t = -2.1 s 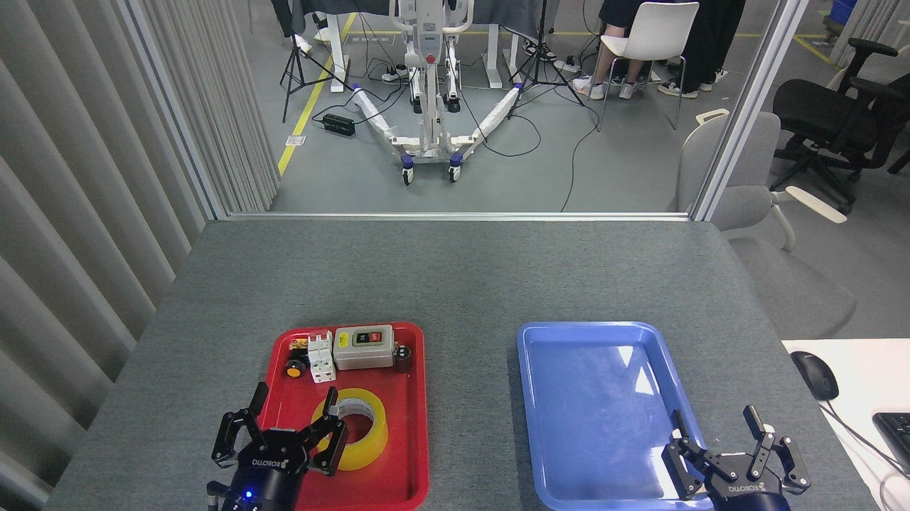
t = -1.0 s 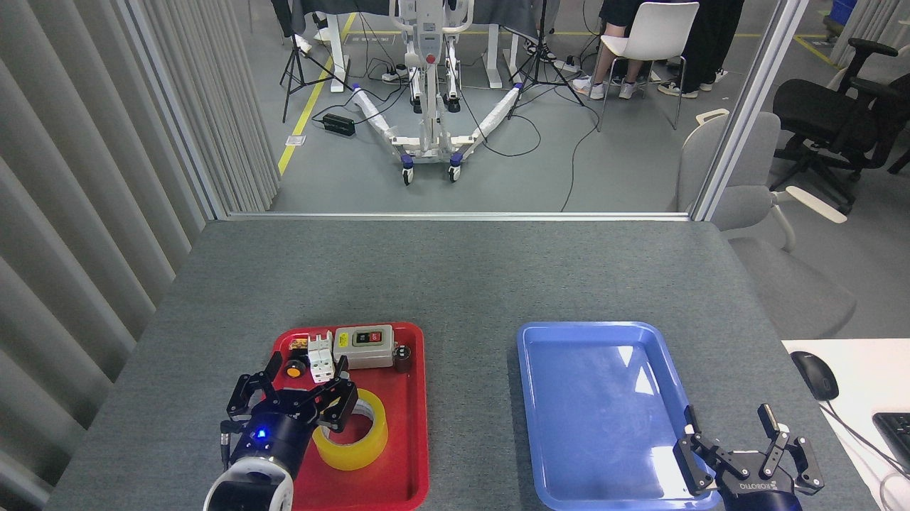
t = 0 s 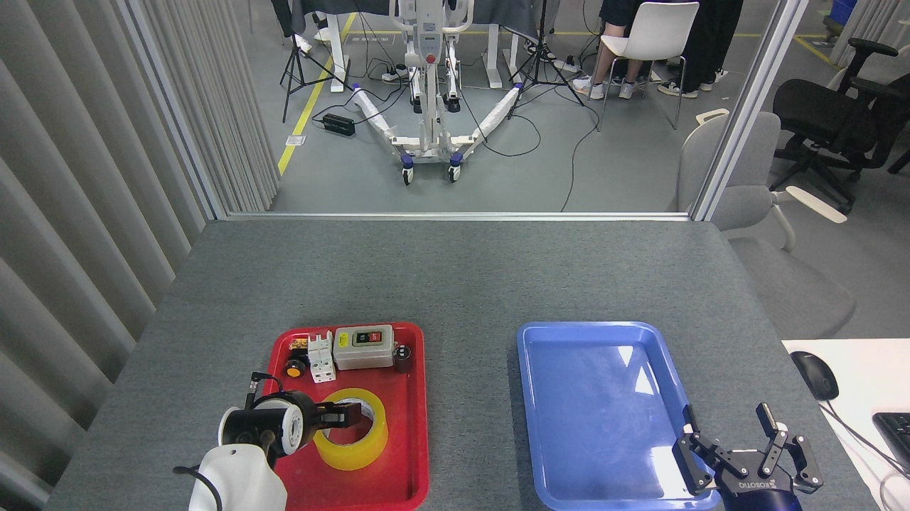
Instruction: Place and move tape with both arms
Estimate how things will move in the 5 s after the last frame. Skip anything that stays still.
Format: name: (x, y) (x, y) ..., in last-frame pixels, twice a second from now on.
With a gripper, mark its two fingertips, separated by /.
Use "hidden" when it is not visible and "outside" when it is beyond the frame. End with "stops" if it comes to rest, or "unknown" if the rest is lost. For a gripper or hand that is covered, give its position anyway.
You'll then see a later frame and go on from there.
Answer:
yellow tape roll: (350, 429) (350, 429) (350, 429) (353, 432) (360, 438) (383, 434) (445, 421) (491, 432) stops
robot's left gripper: (289, 408)/(345, 405) (290, 427)/(346, 424) (295, 437)/(351, 435) (313, 433)/(347, 432) (327, 433)/(337, 433) (334, 428)/(334, 428) (427, 419)/(427, 419) (485, 446)/(485, 446) (496, 446)/(496, 446) stops
robot's right gripper: (758, 404)/(690, 406) (758, 403)/(690, 405) (759, 387)/(690, 390) (758, 389)/(689, 392) (759, 386)/(690, 389) (757, 386)/(688, 390) (751, 387)/(682, 392) (693, 400)/(643, 418) (612, 411)/(583, 449) (595, 399)/(570, 453) (532, 383)/(507, 439)

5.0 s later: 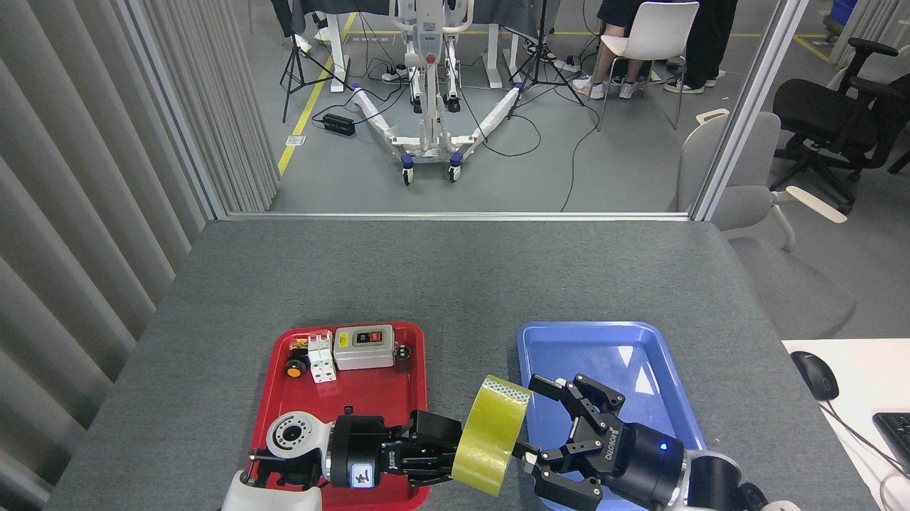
yellow tape roll: (492, 434) (491, 435) (491, 437) (491, 442) (491, 449) (524, 421) (581, 401) (611, 383) (625, 365) (604, 362) (600, 363)
robot's left gripper: (495, 451)/(495, 451) (494, 451)/(494, 451) (493, 452)/(493, 452) (486, 461)/(492, 446) (465, 469)/(483, 444) (455, 456)/(472, 429) (404, 375)/(416, 356) (315, 313)/(366, 304) (331, 337)/(394, 345) (309, 370)/(370, 377) (303, 382)/(363, 391)
robot's right gripper: (528, 382)/(504, 437) (493, 385)/(476, 418) (474, 395)/(467, 409) (475, 398)/(468, 412) (473, 398)/(466, 412) (501, 375)/(498, 380) (585, 360)/(584, 361) (627, 369)/(624, 369) (649, 366)/(640, 364) (624, 371)/(615, 369) (625, 374)/(608, 370)

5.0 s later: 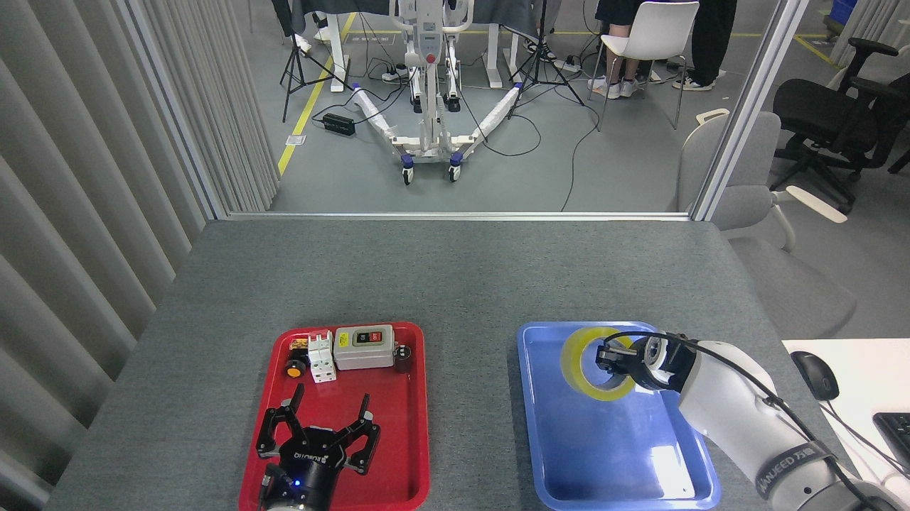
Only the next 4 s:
robot's left gripper: (303, 382)/(363, 391) (295, 378)/(357, 387) (293, 379)/(354, 387) (293, 379)/(354, 387) (292, 375)/(353, 384) (290, 370)/(352, 379) (283, 378)/(345, 385) stops
robot's right gripper: (625, 374)/(608, 369) (629, 380)/(607, 374) (631, 381)/(605, 374) (632, 381)/(604, 373) (655, 354)/(611, 344) (715, 315)/(658, 315) (719, 382)/(657, 383) (724, 413)/(658, 418) (727, 411)/(661, 417)

